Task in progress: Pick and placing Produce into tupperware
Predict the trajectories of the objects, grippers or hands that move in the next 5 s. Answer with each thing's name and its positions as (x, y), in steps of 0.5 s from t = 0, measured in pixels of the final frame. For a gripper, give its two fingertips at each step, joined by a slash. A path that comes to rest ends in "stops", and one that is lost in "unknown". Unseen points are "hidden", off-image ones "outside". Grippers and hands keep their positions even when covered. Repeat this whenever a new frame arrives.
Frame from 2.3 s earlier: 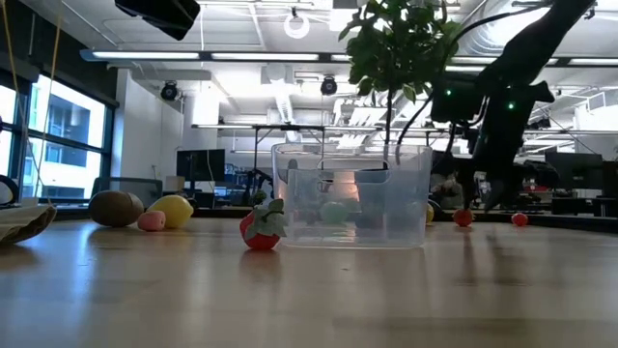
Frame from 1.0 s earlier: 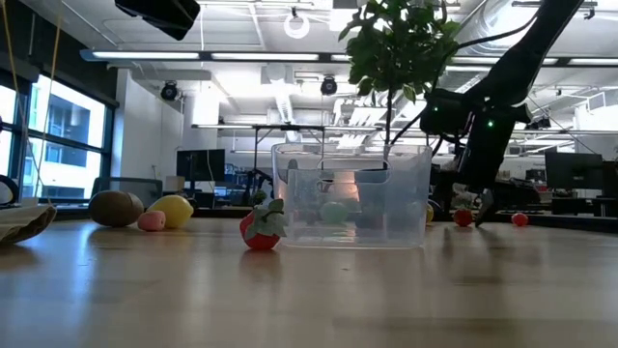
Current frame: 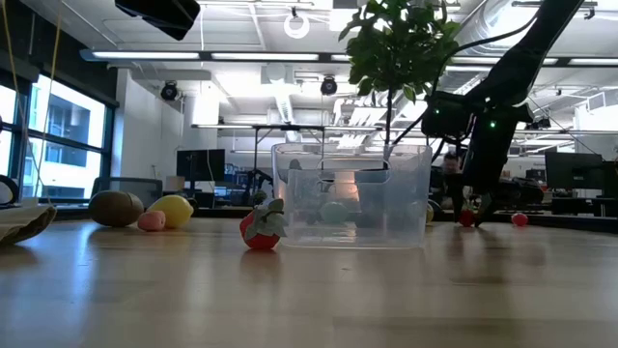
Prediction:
red strawberry with green leaves: (466, 217) (473, 216) (473, 195) (439, 184) (397, 176) (355, 169) (344, 185) (338, 195) (341, 204) (345, 217) (347, 218)
robot's right gripper: (459, 223)/(474, 226) (462, 221)/(477, 223) (465, 201)/(475, 205) (423, 84)/(425, 99) (358, 58)/(360, 70) (364, 178)/(361, 183) (350, 187)/(346, 189) (345, 205)/(340, 206) (344, 205)/(339, 205) (348, 155)/(345, 159) (404, 103)/(406, 103)

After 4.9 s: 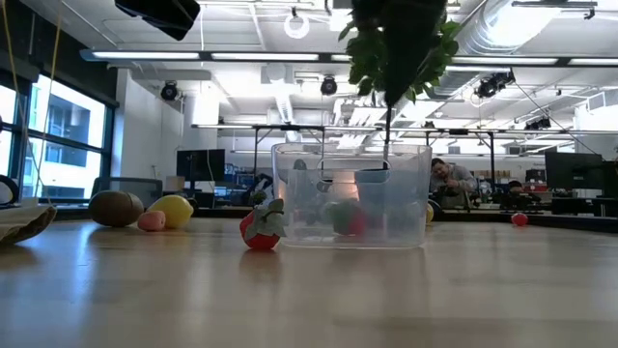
robot's right gripper: (389, 105)/(391, 106) (499, 146)/(511, 148) (503, 167)/(527, 166) (494, 169)/(517, 170) (504, 201)/(529, 205) (512, 201)/(537, 205) (507, 209)/(530, 213) (510, 221)/(534, 224) (511, 217)/(535, 220) (514, 223)/(531, 224) (517, 228)/(534, 229)

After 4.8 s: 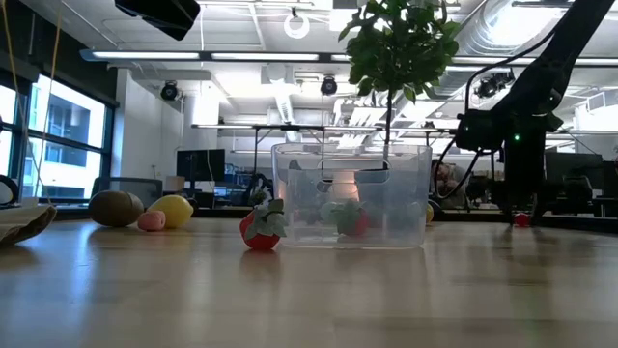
small red cherry: (520, 219) (520, 219) (524, 195) (527, 171) (513, 143) (430, 100) (346, 56) (332, 94) (336, 153) (339, 212) (340, 224)
robot's right gripper: (516, 227)/(534, 229) (518, 229)/(530, 229) (485, 218)/(497, 218) (482, 195)/(491, 193) (554, 156)/(554, 157) (438, 66)/(431, 82) (325, 11)/(324, 21) (333, 178)/(333, 180) (336, 199)/(335, 201) (339, 191)/(338, 194) (355, 100)/(358, 106)

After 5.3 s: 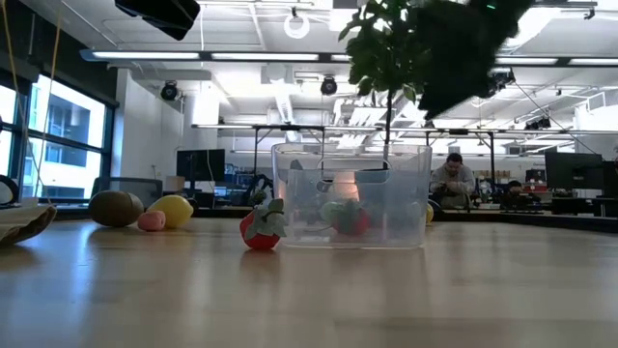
yellow lemon: (422, 213) (422, 213) (422, 213) (422, 213) (422, 213) (422, 213) (424, 212) (426, 212) (427, 212) (438, 212) (456, 213)
robot's right gripper: (419, 111)/(425, 120) (447, 150)/(463, 157) (433, 183)/(448, 192) (422, 199)/(437, 206) (419, 201)/(435, 208) (416, 205)/(436, 213) (412, 215)/(431, 222) (411, 209)/(430, 215) (417, 214)/(433, 218) (417, 218)/(434, 224) (437, 218)/(454, 221)

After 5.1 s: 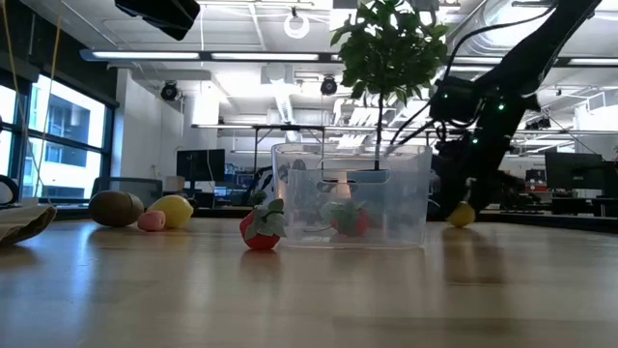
yellow lemon: (460, 214) (495, 215) (512, 216) (509, 215) (450, 169) (363, 76) (342, 131) (336, 186) (333, 194) (328, 208) (327, 211)
robot's right gripper: (446, 217)/(462, 220) (481, 221)/(492, 225) (505, 221)/(501, 226) (508, 224)/(493, 223) (451, 188)/(443, 190) (344, 38)/(343, 53) (335, 154)/(331, 161) (331, 197)/(327, 200) (326, 197)/(324, 200) (326, 194)/(323, 198) (332, 101)/(332, 110)

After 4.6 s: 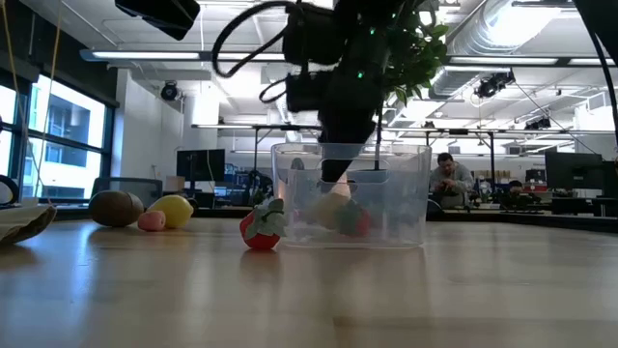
robot's right gripper: (328, 186)/(326, 190) (343, 87)/(343, 96) (436, 96)/(437, 107) (442, 164)/(448, 165) (446, 192)/(453, 193) (437, 214)/(446, 213) (419, 229)/(428, 229) (412, 229)/(421, 228) (412, 231)/(421, 230) (415, 231)/(420, 230) (412, 225)/(415, 225)

